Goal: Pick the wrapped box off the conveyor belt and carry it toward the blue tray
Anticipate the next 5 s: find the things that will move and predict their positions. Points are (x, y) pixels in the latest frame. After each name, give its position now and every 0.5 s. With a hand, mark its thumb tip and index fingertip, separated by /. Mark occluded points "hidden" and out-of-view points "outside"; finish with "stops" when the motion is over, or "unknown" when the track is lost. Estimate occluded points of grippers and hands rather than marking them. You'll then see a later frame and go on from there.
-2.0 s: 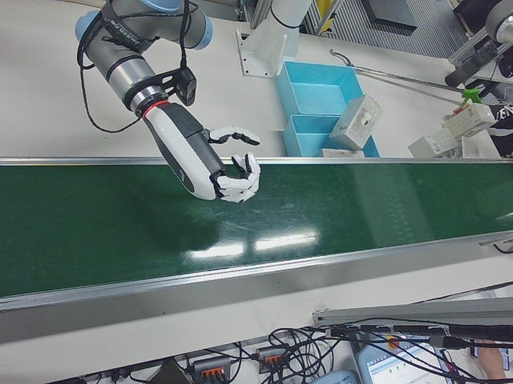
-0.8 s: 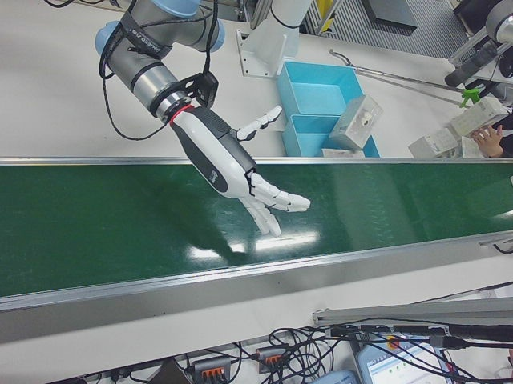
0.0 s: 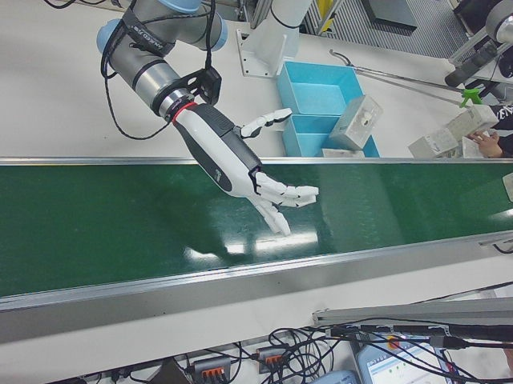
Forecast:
large wrapped box: (510, 186) (508, 186) (506, 185) (505, 185) (502, 184) (499, 183) (496, 183) (493, 182) (489, 182) (484, 182) (479, 182)
white printed carton: (471, 122) (474, 124) (477, 125) (480, 126) (478, 124) (477, 122) (479, 123) (485, 127) (499, 137) (499, 133) (498, 129)
green-handled reacher tool: (407, 78) (407, 78) (407, 78) (407, 78) (407, 78) (407, 78) (407, 78) (409, 77) (425, 66) (434, 73) (438, 79)
white robot hand: (291, 112)/(318, 190) (291, 112)/(318, 190) (291, 113)/(317, 190) (291, 113)/(316, 191) (289, 115)/(314, 194) (287, 117)/(311, 197) (287, 118)/(311, 198) (287, 118)/(311, 198) (288, 118)/(312, 197) (289, 116)/(313, 195) (281, 118)/(302, 195)
human hand on the left: (495, 133)/(477, 132) (494, 134)/(474, 134) (493, 134)/(471, 135) (493, 135)/(470, 136) (493, 131)/(474, 134) (493, 128)/(478, 132) (493, 133)/(478, 135) (494, 141)/(478, 140) (498, 148)/(487, 146) (503, 143)/(488, 138) (506, 139)/(489, 133)
human hand on the right: outside outside outside (473, 114)/(457, 122) outside outside outside (491, 92)/(485, 83) (486, 93)/(476, 88) (493, 75)/(483, 77) (497, 64)/(487, 68)

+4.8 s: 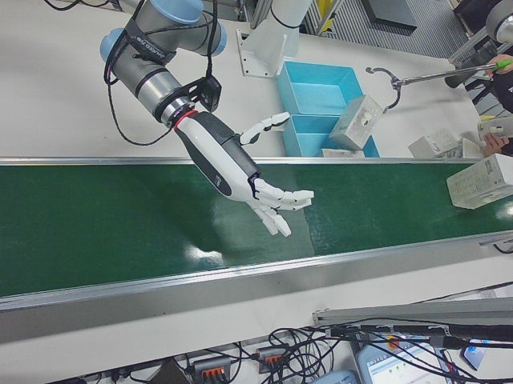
large wrapped box: (482, 182) (476, 182) (471, 182) (465, 182) (459, 182) (451, 183) (442, 183) (433, 183) (426, 183) (418, 183) (410, 184)
small white box: (357, 122) (356, 123) (356, 123) (356, 123) (353, 125) (348, 120) (337, 100) (328, 84) (322, 87) (315, 90) (313, 91)
white printed carton: (499, 130) (498, 129) (498, 128) (497, 127) (497, 123) (496, 121) (494, 122) (492, 122) (488, 122) (484, 121) (481, 122)
green-handled reacher tool: (438, 78) (438, 79) (437, 81) (436, 83) (433, 84) (432, 80) (435, 69) (435, 61) (422, 66) (408, 72) (404, 74)
white robot hand: (289, 115)/(313, 194) (273, 121)/(290, 197) (257, 126)/(267, 201) (241, 132)/(244, 205) (280, 128)/(286, 200) (306, 123)/(317, 196) (306, 118)/(319, 192) (305, 114)/(321, 188) (304, 111)/(320, 187) (303, 109)/(319, 186) (304, 112)/(320, 182)
human hand on the left: (506, 139)/(489, 134) (506, 139)/(489, 133) (505, 138)/(490, 133) (505, 138)/(491, 132) (505, 133)/(490, 129) (504, 130)/(488, 128) (500, 133)/(485, 130) (497, 134)/(481, 131) (498, 133)/(479, 132) (500, 131)/(477, 133) (498, 131)/(473, 134)
human hand on the right: (497, 66)/(487, 70) (497, 62)/(488, 65) (498, 59)/(488, 60) (498, 56)/(488, 55) (494, 55)/(485, 53) (493, 61)/(483, 59) (494, 80)/(484, 79) (493, 98)/(484, 97) (483, 105)/(473, 108) (473, 113)/(463, 119) (468, 116)/(458, 123)

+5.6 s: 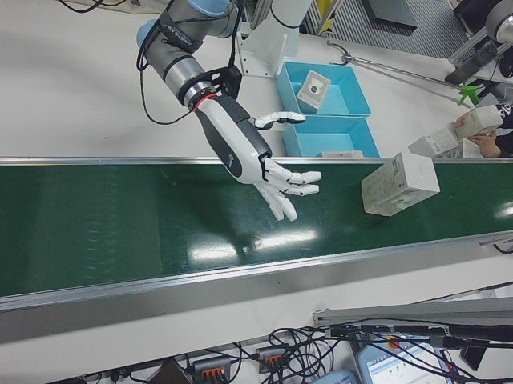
large wrapped box: (400, 184) (391, 184) (382, 185) (373, 185) (363, 185) (353, 185) (342, 185) (331, 185) (326, 184) (325, 181) (322, 174)
white printed carton: (477, 123) (476, 123) (475, 124) (474, 124) (484, 120) (484, 120) (475, 124) (466, 128) (464, 128) (469, 124) (470, 124)
white robot hand: (305, 118)/(321, 175) (300, 115)/(316, 183) (295, 111)/(311, 191) (290, 107)/(306, 198) (299, 123)/(313, 202) (304, 133)/(318, 204) (307, 139)/(322, 206) (310, 144)/(325, 207) (310, 151)/(329, 206) (307, 158)/(334, 203) (303, 157)/(330, 194)
human hand on the left: (494, 132)/(469, 137) (493, 132)/(471, 136) (493, 132)/(473, 135) (493, 132)/(474, 134) (495, 132)/(481, 133) (494, 132)/(480, 133) (492, 133)/(475, 134) (490, 133)/(470, 135) (490, 133)/(471, 134) (493, 132)/(479, 132) (489, 136)/(472, 138)
human hand on the right: (465, 117)/(457, 123) outside outside outside (477, 108)/(468, 111) (475, 109)/(466, 112) (473, 110)/(463, 112) (470, 112)/(459, 113) (468, 113)/(458, 114) (467, 112)/(459, 115) outside

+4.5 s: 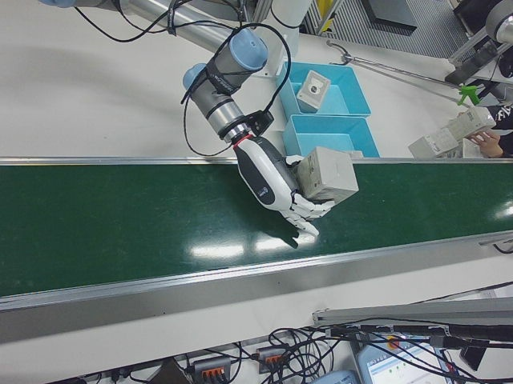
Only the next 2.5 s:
large wrapped box: (325, 181) (322, 174) (343, 131) (365, 88) (356, 104) (345, 121)
white printed carton: (470, 124) (470, 124) (472, 124) (475, 125) (488, 125) (501, 125)
white robot hand: (307, 158)/(334, 202) (303, 157)/(329, 193) (327, 111)/(349, 152) (352, 64)/(368, 112) (353, 62)/(373, 113) (353, 62)/(378, 116)
human hand on the left: (494, 132)/(479, 132) (489, 136)/(471, 139) (492, 134)/(474, 136) (495, 133)/(476, 134) (500, 135)/(484, 136) (504, 137)/(493, 139)

